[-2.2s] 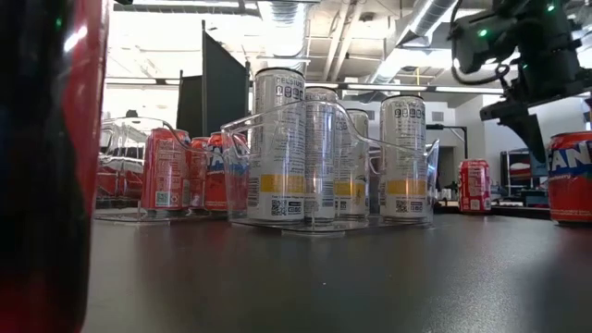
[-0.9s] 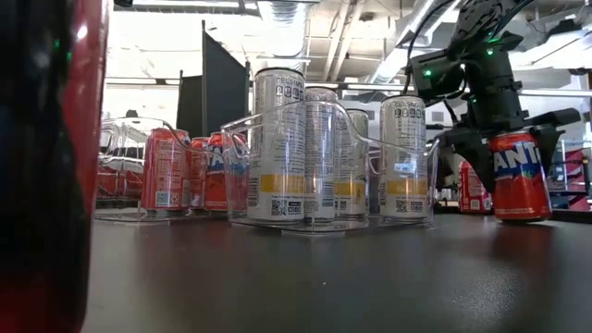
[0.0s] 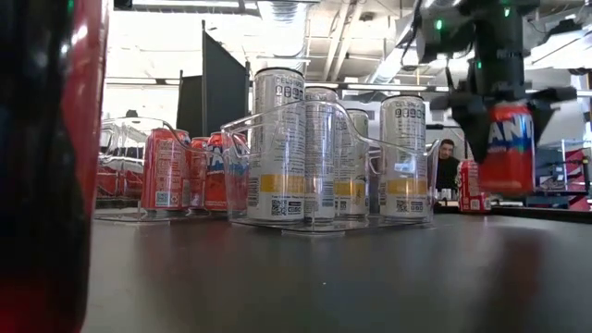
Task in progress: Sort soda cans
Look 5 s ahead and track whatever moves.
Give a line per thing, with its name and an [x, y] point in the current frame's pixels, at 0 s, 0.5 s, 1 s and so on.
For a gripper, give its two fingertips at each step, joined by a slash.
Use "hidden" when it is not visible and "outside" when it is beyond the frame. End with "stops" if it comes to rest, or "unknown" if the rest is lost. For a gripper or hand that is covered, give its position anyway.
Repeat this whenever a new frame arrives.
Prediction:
red Fanta can with blue logo: [508, 150] [456, 61] [352, 18] [300, 48] [247, 79] [214, 95] [210, 103] [210, 120] [213, 129] [216, 132] [217, 134]
left gripper: outside outside [129, 13]/[141, 0] [132, 9]/[137, 0] [135, 4]/[133, 0] [139, 10]/[135, 7] [148, 32]/[144, 28] [164, 76]/[164, 73] [179, 114]/[182, 110] [188, 130]/[190, 125] [188, 136]/[190, 130]
right gripper: [479, 164]/[535, 148] [429, 72]/[477, 63] [327, 16]/[367, 30] [273, 45]/[315, 60] [220, 73]/[263, 90] [186, 88]/[230, 106] [181, 97]/[225, 114] [180, 116]/[226, 130] [183, 126]/[229, 138] [187, 130]/[232, 141] [189, 132]/[234, 143]

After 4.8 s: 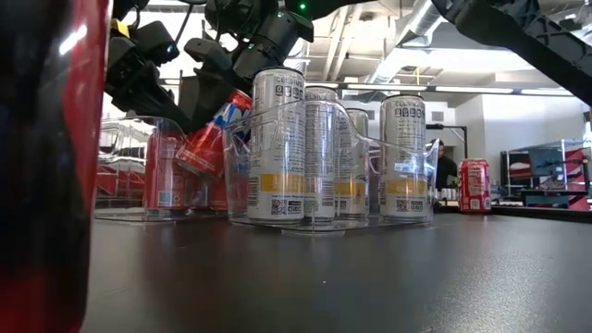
red Fanta can with blue logo: [217, 134] [217, 133] [217, 133] [216, 133] [213, 132] [212, 135] [212, 135] [212, 135] [211, 135] [206, 150] [202, 166]
left gripper: [189, 133]/[191, 128] [186, 140]/[189, 134] [185, 144]/[187, 138] [183, 146]/[186, 141] [183, 146]/[186, 141] [196, 135]/[199, 130] [189, 145]/[191, 141] [188, 148]/[191, 144] stops
right gripper: [189, 132]/[234, 143] [190, 131]/[234, 142] [189, 130]/[234, 142] [188, 128]/[232, 140] [186, 126]/[230, 138] [187, 125]/[231, 138] [186, 125]/[231, 138] [182, 124]/[229, 137] [180, 123]/[228, 136] [180, 116]/[225, 130] [180, 108]/[222, 125]

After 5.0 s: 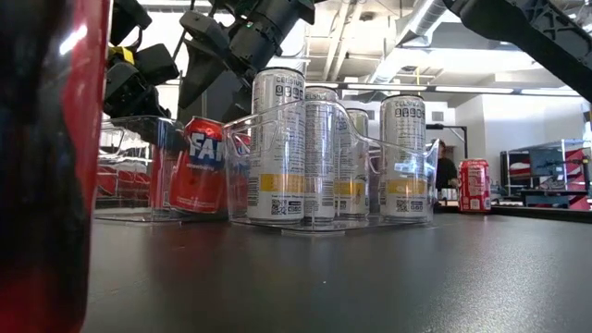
left gripper: [187, 150]/[190, 146] [187, 150]/[190, 146] [187, 150]/[190, 146] [186, 149]/[189, 145] [185, 146]/[188, 142] [180, 128]/[183, 123] [175, 128]/[178, 123] [169, 129]/[172, 124] [166, 119]/[168, 115] [148, 72]/[151, 68] [141, 50]/[144, 44]
right gripper: [180, 108]/[222, 125] [188, 79]/[221, 106] [202, 87]/[222, 98] [209, 105]/[214, 108] [201, 119]/[207, 122] [198, 120]/[204, 123] [192, 120]/[198, 123] [187, 110]/[196, 115] [202, 70]/[224, 82] [246, 62]/[269, 65] outside

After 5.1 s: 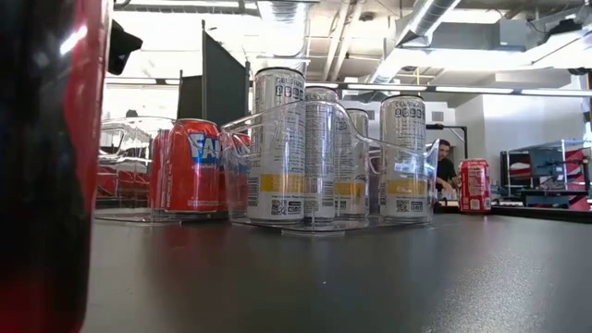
left gripper: [141, 46]/[143, 41] [144, 54]/[147, 48] [149, 60]/[152, 55] stops
right gripper: outside outside [357, 57]/[382, 54] [458, 77]/[491, 80] [546, 85]/[578, 92] [576, 94]/[590, 99] [584, 118]/[590, 121] [590, 140]/[590, 142] [590, 162]/[590, 162] [590, 183]/[590, 181] [590, 191]/[590, 189]

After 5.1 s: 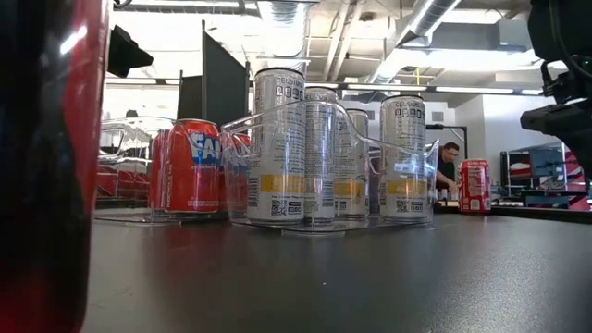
red Coca-Cola can: hidden hidden hidden [590, 176] [574, 155] [561, 100] [554, 61] hidden hidden hidden hidden
left gripper: [152, 63]/[154, 58] [152, 63]/[154, 58] [152, 63]/[154, 58] [152, 63]/[154, 58] [152, 63]/[154, 58] [152, 63]/[154, 58] [153, 66]/[156, 61] [156, 67]/[151, 53] [159, 67]/[145, 44] stops
right gripper: [590, 192]/[590, 190] [590, 191]/[590, 187] [590, 191]/[590, 185] [581, 179]/[590, 175] [547, 157]/[590, 154] [531, 102]/[590, 97] [528, 59]/[590, 53] outside outside outside outside

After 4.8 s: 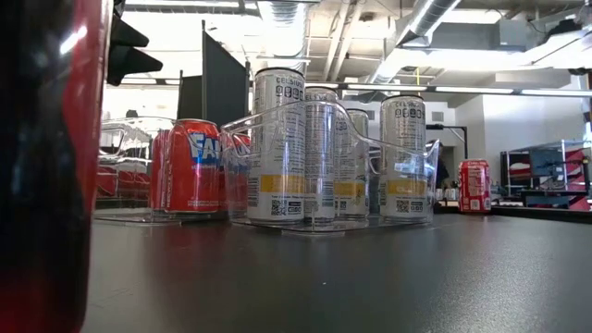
red Coca-Cola can: hidden hidden hidden [586, 161] [517, 160] [479, 164] [472, 165] stops
clear plastic bin with curved rim: hidden hidden hidden [578, 175] [536, 178] [525, 174] [526, 168] stops
left gripper: [162, 66]/[148, 42] [162, 67]/[147, 43] [166, 79]/[151, 56] [166, 80]/[153, 60] [166, 80]/[153, 60] [165, 82]/[150, 61] [165, 83]/[150, 62] [165, 83]/[150, 62] [165, 83]/[150, 62] [166, 80]/[152, 58] [171, 72]/[157, 52]
right gripper: outside outside outside [580, 157]/[590, 153] [478, 160]/[548, 153] [444, 165]/[510, 149] [440, 165]/[506, 150] [439, 120]/[499, 116] [438, 65]/[488, 72] [388, 51]/[440, 56] [390, 93]/[430, 90]

